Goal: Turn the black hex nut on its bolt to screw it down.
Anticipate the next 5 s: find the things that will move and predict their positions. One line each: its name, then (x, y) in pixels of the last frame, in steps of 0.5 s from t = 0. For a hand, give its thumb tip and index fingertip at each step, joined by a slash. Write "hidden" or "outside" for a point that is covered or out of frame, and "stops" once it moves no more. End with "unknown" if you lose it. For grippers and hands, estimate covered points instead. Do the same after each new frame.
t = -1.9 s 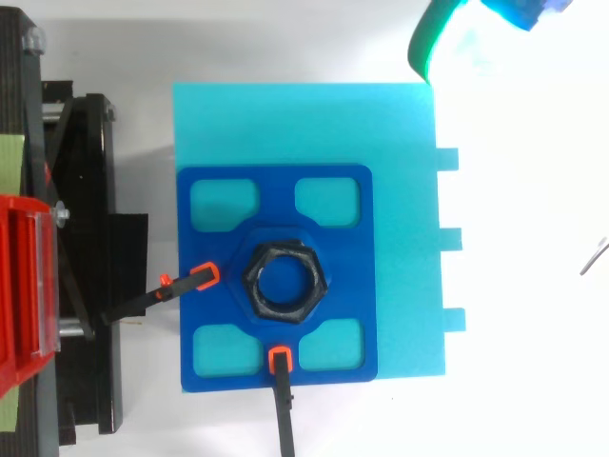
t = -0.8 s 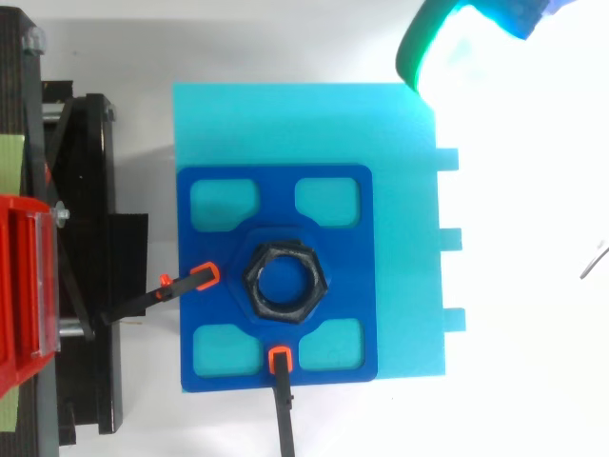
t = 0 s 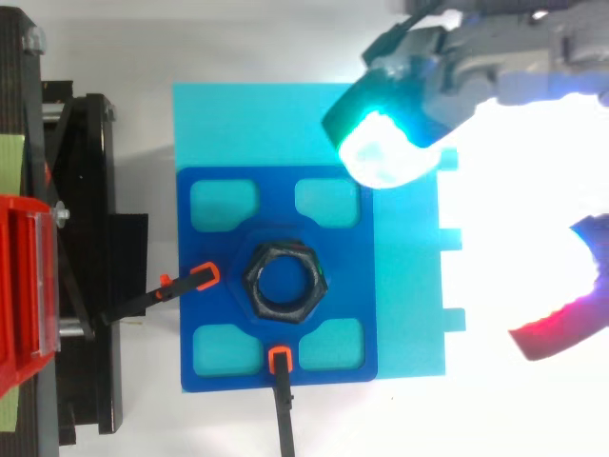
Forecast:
five-fingered robot hand: (519, 300)/(357, 160) (414, 345)/(271, 216) (332, 378)/(199, 263) (297, 407)/(175, 305) (286, 421)/(180, 335) (272, 424)/(187, 345) (265, 430)/(197, 348) (268, 431)/(202, 347) (266, 424)/(203, 334) (261, 407)/(200, 318) (262, 397)/(209, 310)

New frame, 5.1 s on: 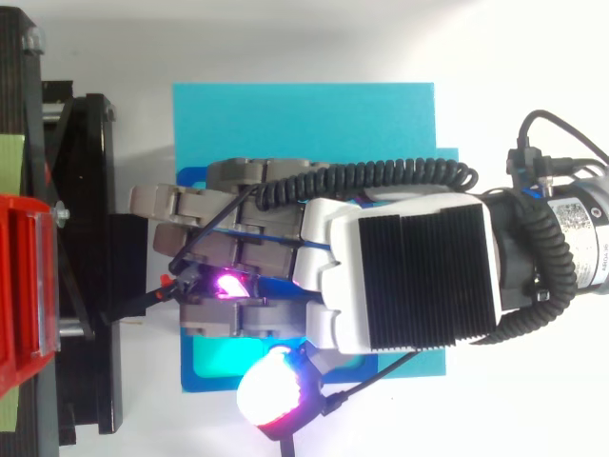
five-fingered robot hand: (263, 396)/(210, 308) (267, 394)/(213, 299) (276, 368)/(221, 276) (281, 348)/(221, 253) (267, 406)/(192, 304) (260, 444)/(186, 347) (262, 440)/(191, 345) (263, 424)/(198, 328) (267, 400)/(208, 306) (276, 367)/(217, 278) (281, 339)/(218, 247)

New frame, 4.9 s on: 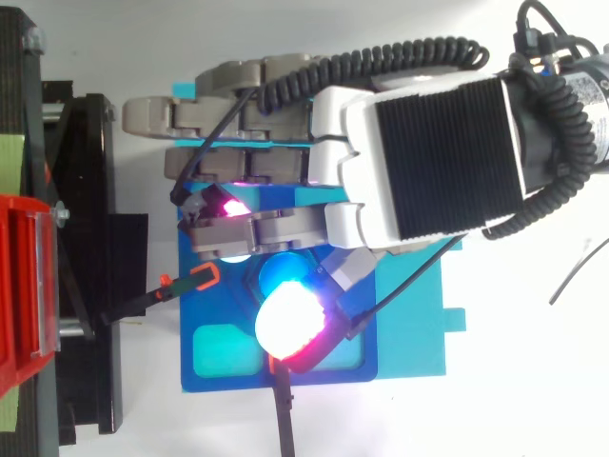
five-fingered robot hand: (284, 327)/(225, 238) (269, 390)/(190, 281) (272, 430)/(183, 350) (277, 428)/(177, 345) (282, 422)/(185, 338) (288, 408)/(209, 326) (296, 387)/(215, 301) (303, 366)/(221, 277) (312, 345)/(227, 254) (306, 376)/(214, 280) (302, 431)/(208, 336)

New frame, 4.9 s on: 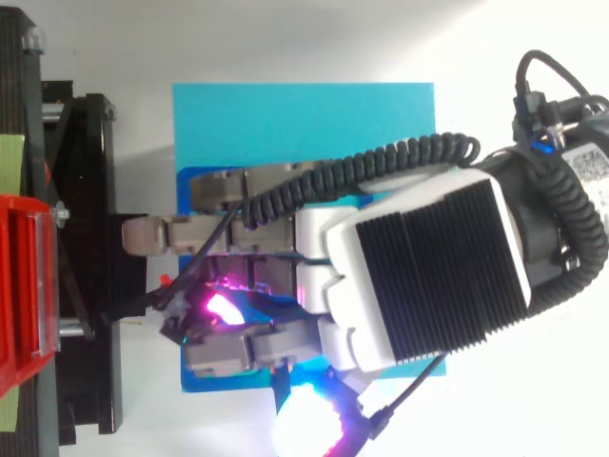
five-fingered robot hand: (301, 430)/(207, 334) (305, 436)/(211, 344) (305, 432)/(225, 343) (304, 397)/(228, 308) (304, 362)/(228, 272) (307, 370)/(227, 279) (303, 418)/(213, 329) (297, 419)/(205, 331) (288, 388)/(201, 301) (288, 399)/(210, 315) (289, 401)/(220, 317)

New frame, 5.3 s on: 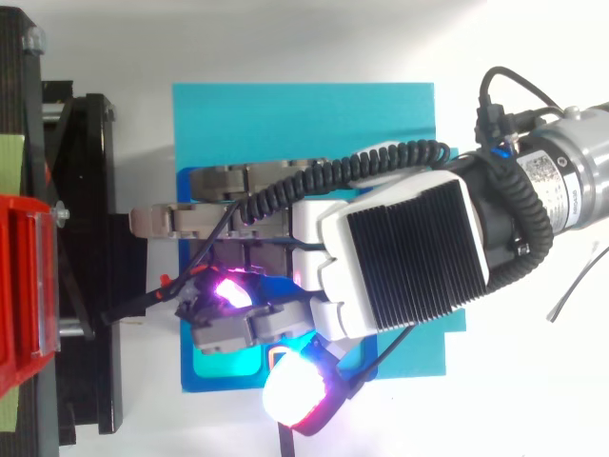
five-fingered robot hand: (289, 395)/(222, 310) (299, 363)/(223, 275) (313, 353)/(228, 256) (313, 390)/(214, 283) (296, 436)/(187, 332) (287, 437)/(193, 342) (286, 438)/(210, 341) (288, 406)/(216, 302) (295, 362)/(218, 264) (307, 367)/(220, 266) (311, 399)/(221, 304)

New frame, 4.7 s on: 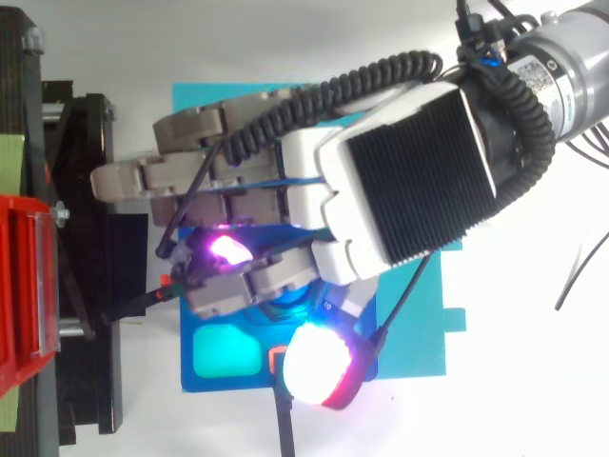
five-fingered robot hand: (312, 369)/(221, 267) (311, 418)/(222, 329) (310, 455)/(222, 380) (310, 451)/(220, 374) (310, 439)/(215, 356) (307, 425)/(210, 338) (308, 404)/(210, 315) (308, 384)/(213, 294) (312, 365)/(215, 276) (322, 365)/(218, 277) (312, 407)/(209, 320)

